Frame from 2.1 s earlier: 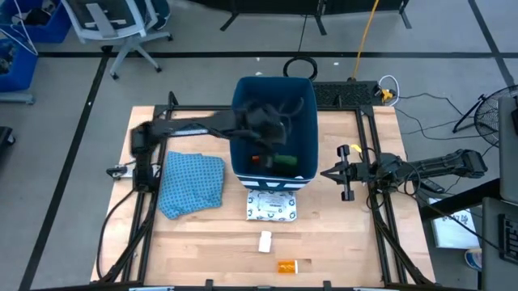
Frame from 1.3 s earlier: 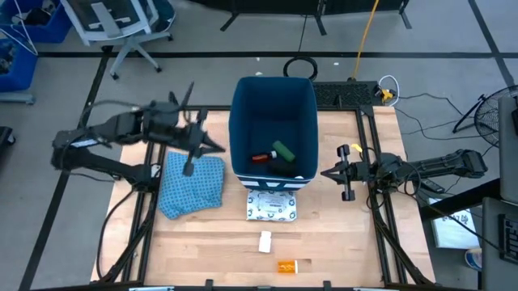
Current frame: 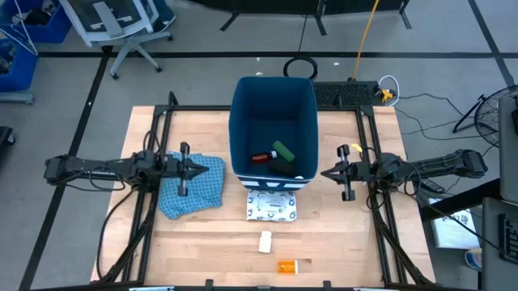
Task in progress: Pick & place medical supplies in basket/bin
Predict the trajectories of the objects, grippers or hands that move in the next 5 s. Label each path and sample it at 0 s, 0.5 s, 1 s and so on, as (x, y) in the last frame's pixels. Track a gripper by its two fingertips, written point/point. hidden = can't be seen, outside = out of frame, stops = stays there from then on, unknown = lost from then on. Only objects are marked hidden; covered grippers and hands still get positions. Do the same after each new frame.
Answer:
orange pill bottle: (287, 267) (287, 267) (287, 267) hidden hidden hidden hidden hidden hidden (322, 214) (329, 205)
robot's right gripper: (322, 173)/(322, 173) (320, 179)/(320, 179) (293, 227)/(291, 219) (277, 269)/(274, 250) (277, 272)/(277, 255) (286, 277)/(284, 260) (285, 275)/(283, 260) (284, 271)/(283, 262) (288, 258)/(285, 246) (315, 226)/(311, 215) (332, 211)/(328, 200)

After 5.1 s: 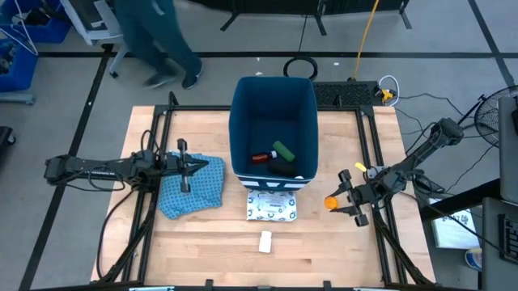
orange pill bottle: (331, 203) (333, 197) (308, 163) (282, 128) (262, 127) (257, 145) (257, 151) stops
robot's right gripper: (332, 208)/(328, 198) (331, 203)/(329, 193) (328, 158)/(329, 146) (282, 120)/(285, 109) (257, 130)/(258, 121) (254, 148)/(255, 140) (259, 156)/(259, 148) (255, 144)/(257, 134) (276, 119)/(279, 106) (317, 138)/(317, 137) (319, 162)/(319, 162)

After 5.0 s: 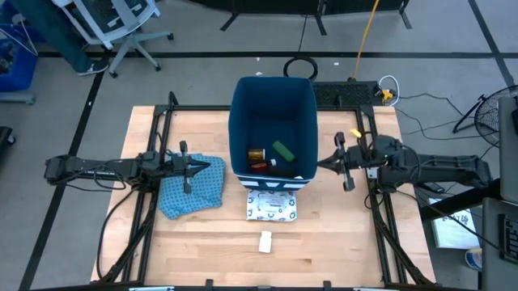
white pill bottle: (265, 242) (265, 242) (265, 242) (265, 242) (265, 242) (265, 242) hidden hidden hidden (237, 230) (221, 198)
robot's left gripper: (210, 164)/(210, 165) (210, 165)/(210, 166) (211, 175)/(211, 176) (241, 209)/(241, 210) (264, 220)/(256, 226) (273, 237)/(256, 238) (274, 245)/(258, 244) (272, 244)/(259, 244) (271, 234)/(261, 237) (242, 224)/(233, 231) (209, 188)/(202, 199)

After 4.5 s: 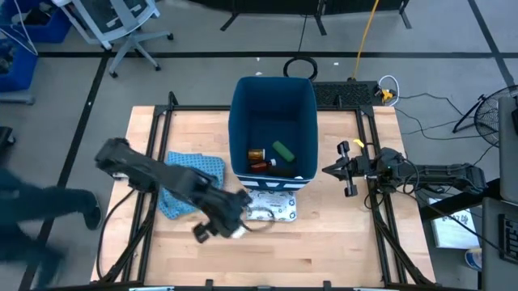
white pill bottle: (237, 230) (221, 198) (205, 166) (207, 146) (232, 125) (284, 123) (291, 147) (289, 161) (286, 161) stops
robot's left gripper: (242, 224)/(233, 231) (209, 188)/(202, 199) (206, 153)/(205, 163) (207, 139)/(208, 147) (234, 117)/(236, 126) (289, 115)/(290, 124) (291, 146)/(292, 154) (287, 159)/(287, 167) (286, 153)/(285, 165) (259, 129)/(255, 148) (213, 167)/(213, 167)

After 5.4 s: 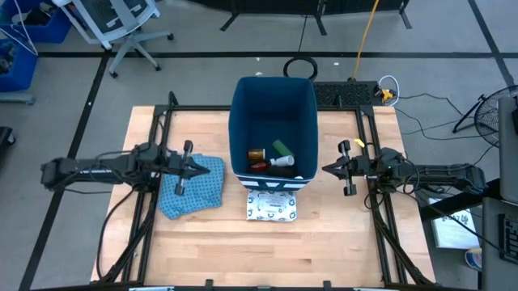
white patterned wipes pack: (271, 205) (271, 205) (271, 205) (271, 205) (271, 205) (271, 205) (271, 205) (271, 206) (280, 215) (300, 223) (318, 208)
robot's right gripper: (323, 168)/(323, 168) (327, 162)/(327, 162) (316, 172)/(316, 172) (305, 206)/(305, 206) (297, 222)/(298, 220) (295, 208)/(298, 205) (290, 203)/(294, 200) (287, 206)/(290, 203) (291, 213)/(291, 213) (311, 220)/(311, 220) (328, 205)/(328, 205)

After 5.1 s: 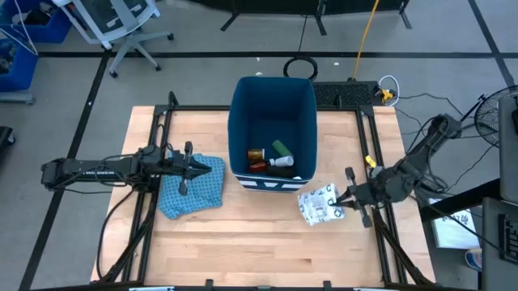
orange pill bottle: (256, 154) (256, 154) (256, 154) (256, 154) (256, 154) hidden hidden hidden (244, 163) stops
white patterned wipes pack: (321, 205) (332, 183) (344, 150) (343, 121) (318, 128) (292, 138) (266, 148) (255, 150) (253, 148) stops
blue fabric bin: (272, 134) (272, 134) (272, 134) (272, 134) (271, 134) (267, 134) (264, 134) (262, 134) stops
brown bottle with white cap: (261, 167) (261, 167) (261, 167) (261, 167) (261, 167) hidden hidden hidden (252, 171) stops
robot's left gripper: (211, 168)/(211, 171) (211, 168)/(211, 170) (211, 167)/(211, 169) (211, 165)/(211, 167) (211, 162)/(211, 164) (211, 163)/(211, 165) (211, 165)/(211, 168) (211, 167)/(211, 169) (211, 166)/(211, 168) (214, 158)/(215, 159) (217, 151)/(218, 152)
robot's right gripper: (331, 203)/(331, 203) (341, 186)/(341, 186) (363, 144)/(363, 144) (373, 113)/(373, 113) (318, 114)/(318, 114) (268, 110)/(268, 110) (260, 134)/(260, 134) (269, 148)/(269, 148) (263, 137)/(265, 130) (281, 111)/(284, 104) (319, 120)/(319, 119)

